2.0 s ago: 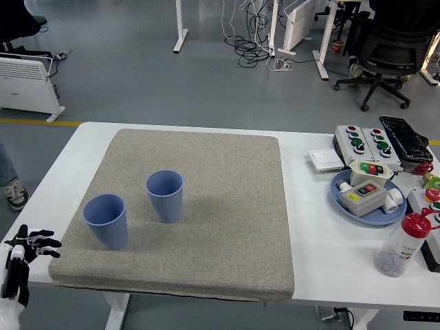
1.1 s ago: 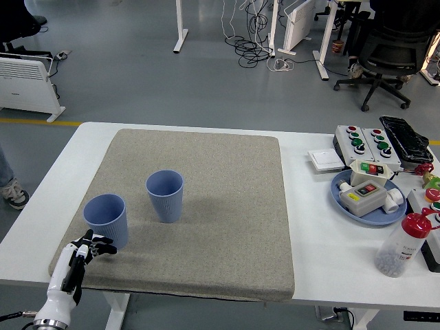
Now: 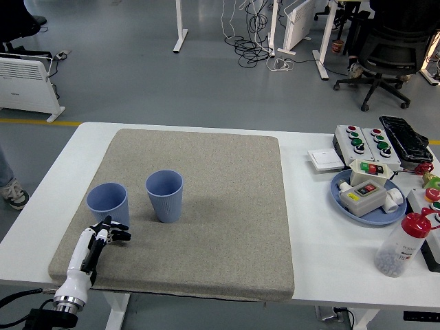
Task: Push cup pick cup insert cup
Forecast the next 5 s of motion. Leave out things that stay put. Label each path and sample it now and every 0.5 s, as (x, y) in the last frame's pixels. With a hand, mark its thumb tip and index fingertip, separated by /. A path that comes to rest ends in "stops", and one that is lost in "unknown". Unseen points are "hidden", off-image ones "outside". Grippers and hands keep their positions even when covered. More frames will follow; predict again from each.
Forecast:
blue ribbed cup: (109, 209) (110, 196) (108, 186) (109, 181) stops
blue ribbed cup: (165, 196) (165, 196) (165, 196) (165, 196) (165, 196) (165, 196) (165, 196) (165, 196) (165, 196) (163, 195) (151, 169)
white and black robot hand: (109, 217)/(128, 228) (115, 200)/(133, 211) (118, 189)/(134, 201) (123, 180)/(138, 192) (123, 180)/(138, 193) (109, 175)/(123, 188) (130, 139)/(138, 145) (174, 192)/(171, 163) (176, 204)/(178, 166) (171, 204)/(178, 170) (160, 179)/(166, 145)

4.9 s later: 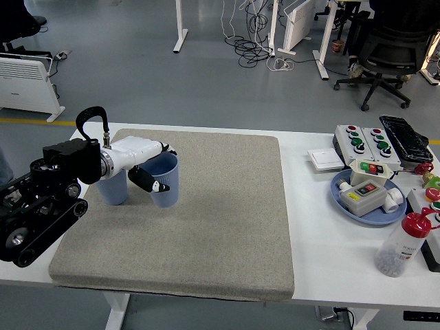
blue ribbed cup: (160, 178) (115, 133) (93, 125) (93, 139) (96, 149) (103, 165) (107, 173) stops
white and black robot hand: (168, 188)/(176, 154) (125, 143)/(128, 107) (104, 133)/(105, 98) (104, 145)/(104, 113) (107, 155)/(107, 122) (114, 160)/(110, 123) (124, 146)/(113, 103) (65, 85)/(66, 87) (11, 118)/(36, 121) (8, 152)/(36, 151) (15, 171)/(43, 168)

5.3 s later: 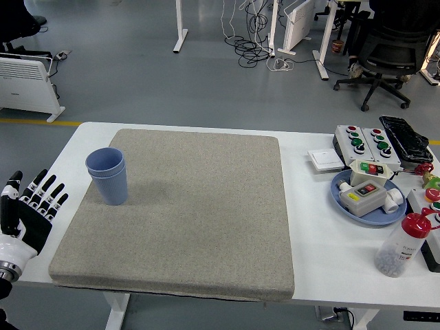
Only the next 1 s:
white and black robot hand: (19, 173)/(46, 171) (21, 176)/(46, 175) (24, 180)/(49, 179)

